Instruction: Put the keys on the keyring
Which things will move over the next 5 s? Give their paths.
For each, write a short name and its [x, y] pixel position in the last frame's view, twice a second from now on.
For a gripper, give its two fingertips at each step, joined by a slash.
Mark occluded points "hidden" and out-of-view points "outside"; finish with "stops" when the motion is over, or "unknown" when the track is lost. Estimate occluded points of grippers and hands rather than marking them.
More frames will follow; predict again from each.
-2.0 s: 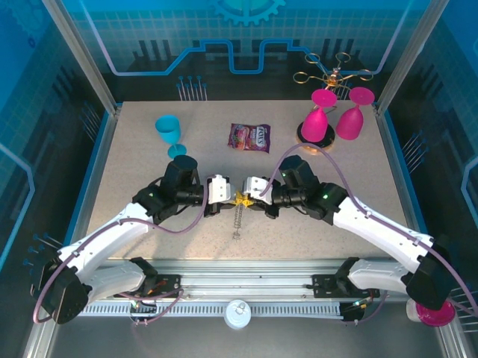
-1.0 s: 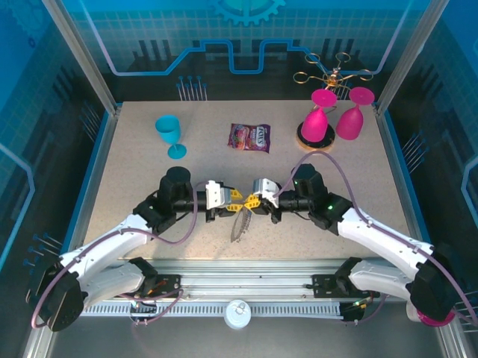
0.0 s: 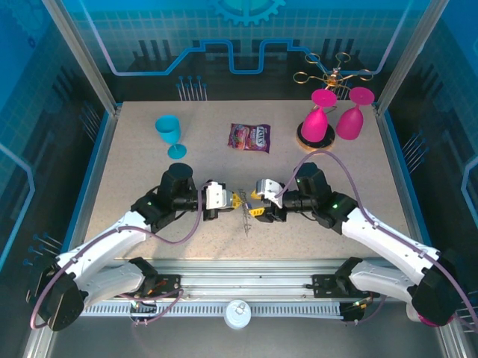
robot's right gripper: [251, 211]/[252, 197] [247, 204]/[248, 200] [244, 206]/[246, 199] [245, 204]/[246, 197] [244, 202]/[244, 202] [245, 207]/[246, 200] [244, 207]/[244, 203] [245, 205]/[245, 204] [242, 204]/[242, 203] [246, 210]/[246, 203] [245, 205]/[245, 204]

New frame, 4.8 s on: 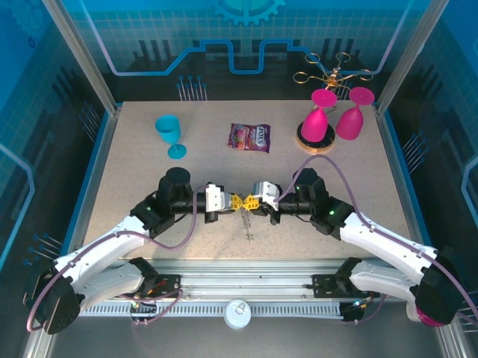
robot's right gripper: [244, 205]/[245, 204] [244, 202]/[244, 202] [244, 209]/[244, 199] [245, 206]/[245, 197] [250, 206]/[251, 197] [249, 203]/[249, 202] [249, 206]/[250, 196] [247, 202]/[247, 198] [246, 197]/[246, 196] [247, 201]/[248, 194] [246, 205]/[247, 198]

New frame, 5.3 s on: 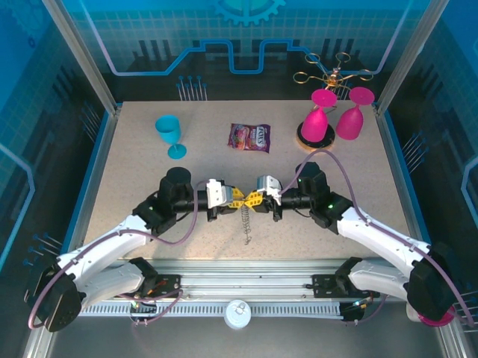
robot's right gripper: [246, 202]/[246, 201] [242, 200]/[242, 199] [242, 202]/[242, 201] [248, 206]/[249, 198] [246, 200]/[246, 199] [244, 200]/[244, 199] [248, 205]/[249, 192] [250, 201]/[250, 199] [246, 202]/[246, 200] [256, 210]/[258, 195] [248, 212]/[251, 199]

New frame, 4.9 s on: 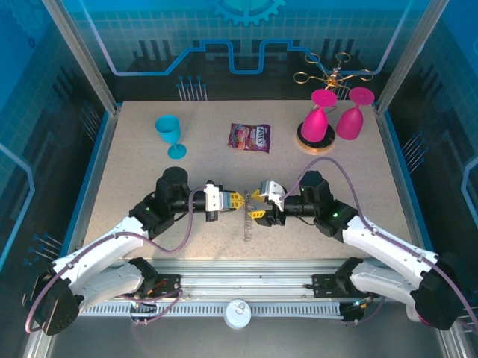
metal keyring plate with small rings: [248, 216] [243, 210] [246, 215] [246, 216] [243, 215] [252, 208] [211, 206] [216, 200] [241, 204] [254, 209] [256, 210]
key with blue tag: [252, 209] [248, 203] [252, 200] [251, 200] [251, 199] hidden hidden hidden hidden hidden hidden
robot's left gripper: [244, 201]/[244, 201] [243, 201]/[243, 201] [242, 201]/[242, 202] [242, 202]/[242, 202] [242, 200]/[242, 200] [236, 184]/[241, 208] [155, 156]/[188, 165] [141, 159]/[173, 156] [144, 159]/[175, 155] [138, 161]/[168, 154] [136, 163]/[166, 157]
robot's right gripper: [250, 213]/[252, 199] [247, 206]/[248, 203] [252, 202]/[252, 201] [248, 203]/[249, 202] [252, 201]/[252, 200] [253, 192]/[253, 191] [212, 190]/[212, 188] [230, 187]/[231, 186] [272, 199]/[272, 198] [293, 208]/[293, 204] [308, 203]/[311, 197]

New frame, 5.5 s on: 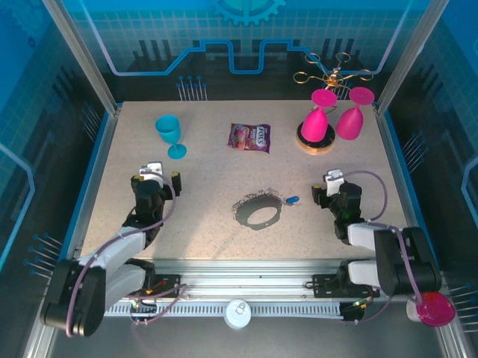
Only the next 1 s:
robot's left gripper: [144, 174]/[172, 173] [160, 172]/[185, 174] [157, 166]/[183, 167]
robot's right gripper: [317, 185]/[333, 181] [311, 173]/[328, 169] [311, 167]/[328, 164]

